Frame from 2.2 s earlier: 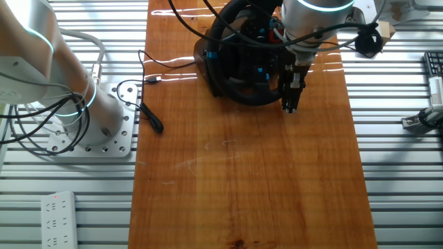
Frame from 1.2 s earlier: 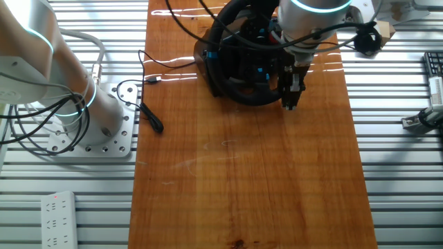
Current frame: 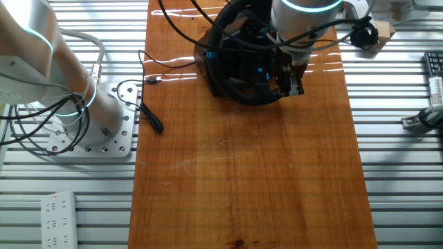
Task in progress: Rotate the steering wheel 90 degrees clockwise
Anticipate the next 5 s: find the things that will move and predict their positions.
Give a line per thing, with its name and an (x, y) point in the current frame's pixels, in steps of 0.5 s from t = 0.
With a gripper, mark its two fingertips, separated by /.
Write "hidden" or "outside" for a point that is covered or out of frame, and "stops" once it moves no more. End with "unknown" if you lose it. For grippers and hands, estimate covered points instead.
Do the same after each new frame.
robot gripper: (283, 93)/(291, 95) (283, 92)/(291, 95) (284, 94)/(292, 97) (281, 82)/(288, 85) (281, 31)/(289, 34) outside outside outside outside outside outside

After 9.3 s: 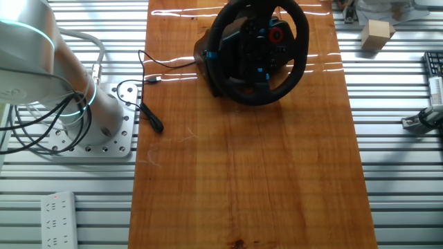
robot gripper: outside outside (235, 3)/(239, 8) (235, 4)/(239, 10) (236, 4)/(240, 10) (238, 5)/(242, 10) (239, 6)/(243, 11) (240, 8)/(245, 14) (242, 10)/(246, 15) (243, 9)/(247, 15) (245, 8)/(249, 13)

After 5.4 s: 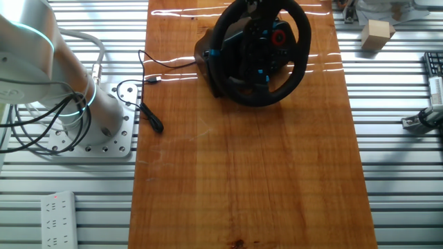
robot gripper: (246, 7)/(251, 12) (249, 6)/(253, 11) (251, 5)/(255, 11) (265, 3)/(269, 8) (264, 2)/(268, 6) (269, 1)/(273, 6) stops

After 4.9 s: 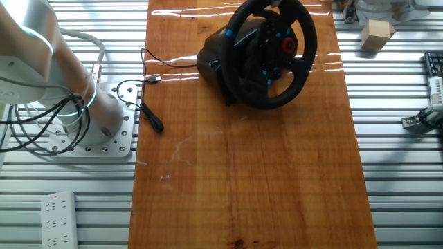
robot gripper: (270, 2)/(274, 7) (271, 2)/(276, 7) (274, 2)/(278, 7) (278, 4)/(282, 9) (282, 6)/(286, 11) (285, 6)/(289, 11) (289, 7)/(293, 13) (292, 10)/(296, 15) (300, 15)/(304, 21) stops

